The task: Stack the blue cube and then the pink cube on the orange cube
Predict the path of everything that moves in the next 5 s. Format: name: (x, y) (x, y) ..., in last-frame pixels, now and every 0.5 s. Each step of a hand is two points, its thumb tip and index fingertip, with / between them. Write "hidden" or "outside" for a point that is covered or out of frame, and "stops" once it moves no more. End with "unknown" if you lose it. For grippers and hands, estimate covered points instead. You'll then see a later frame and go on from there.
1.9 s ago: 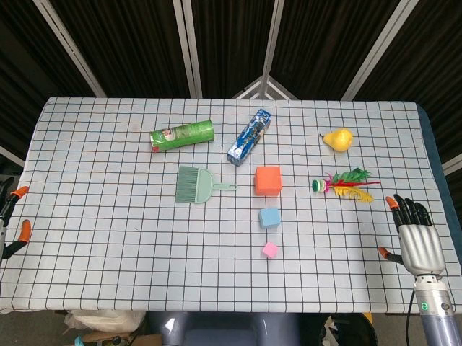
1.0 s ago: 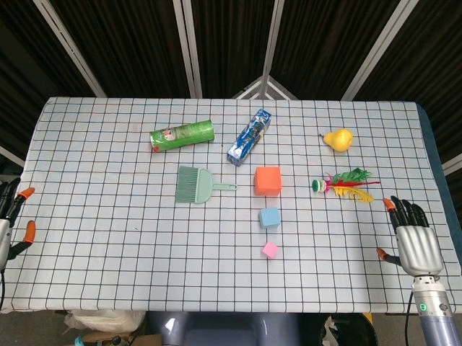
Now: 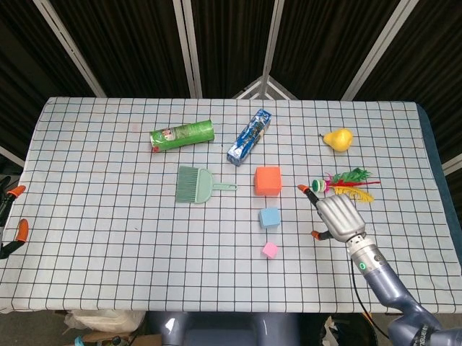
blue cube: (270, 218) (270, 218) (270, 218) (270, 218) (270, 218) (270, 218) (270, 218) (269, 218) (270, 215) (276, 200) (281, 183)
right hand: (313, 233)/(299, 187) (295, 237)/(283, 199) (280, 236)/(270, 203) (271, 231)/(263, 200) (268, 232)/(260, 205) (267, 231)/(259, 205) (268, 230)/(261, 206) (268, 228)/(263, 206) (269, 225)/(264, 204) (273, 211)/(269, 190) (277, 194)/(274, 173)

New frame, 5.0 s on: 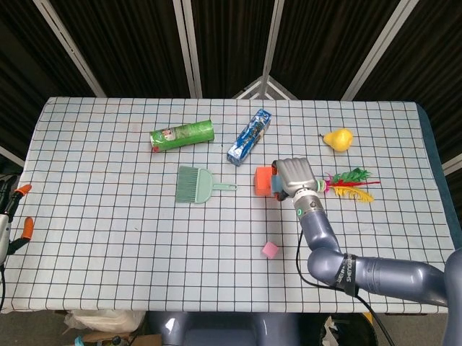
blue cube: (281, 183) (279, 177) (271, 175) (267, 173) (268, 172) (269, 171) (271, 171) stops
right hand: (277, 194)/(274, 173) (276, 187)/(274, 167) (266, 186)/(264, 165) (261, 185)/(260, 164) (263, 183)/(261, 162) (263, 182)/(262, 161) (266, 182)/(264, 162) (267, 182)/(265, 161) (267, 182)/(266, 161) (270, 186)/(265, 153) (278, 193)/(271, 153)

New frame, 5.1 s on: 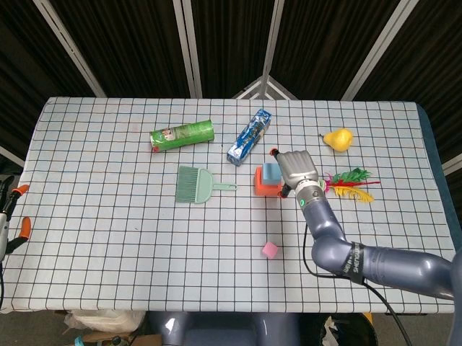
right hand: (280, 194)/(272, 153) (310, 203)/(302, 159) (297, 249)/(276, 213) (284, 263)/(260, 235) (282, 265)/(257, 241) (280, 263)/(257, 240) (279, 261)/(257, 241) (279, 260)/(258, 241) (277, 259)/(259, 242) (274, 258)/(261, 244) (272, 257)/(261, 244)

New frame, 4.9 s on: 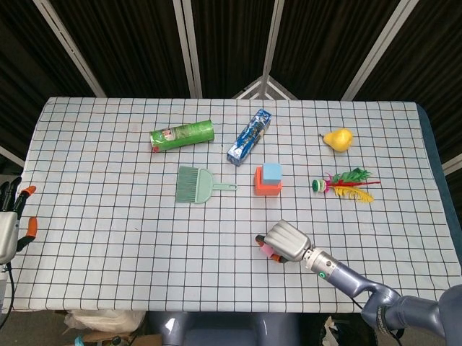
pink cube: (269, 249) (269, 246) (274, 225) (288, 192) (287, 173) (283, 160) (281, 157) (280, 161) (274, 163) stops
right hand: (272, 257)/(261, 244) (273, 253)/(261, 240) (277, 233)/(267, 219) (290, 200)/(282, 185) (287, 182)/(281, 166) (282, 169)/(279, 152) (279, 166)/(279, 149) (276, 171)/(277, 153) (271, 172)/(271, 155) stops

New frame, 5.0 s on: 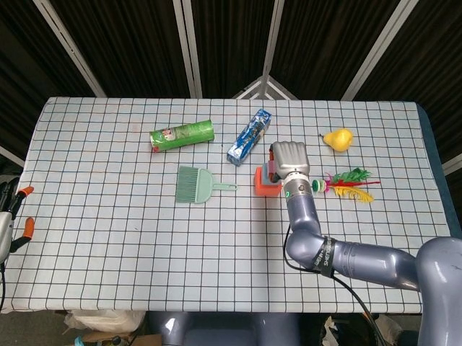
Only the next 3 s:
left hand: (30, 219)/(32, 188) (30, 218)/(33, 188) (30, 218)/(32, 188) (30, 218)/(32, 188) (28, 220)/(31, 189) (30, 221)/(33, 191) (35, 225)/(40, 195)
right hand: (271, 176)/(271, 159) (270, 175)/(271, 159) (272, 179)/(270, 149) (278, 185)/(274, 143) (313, 185)/(310, 136) (367, 231)/(362, 179) (380, 254)/(379, 203)

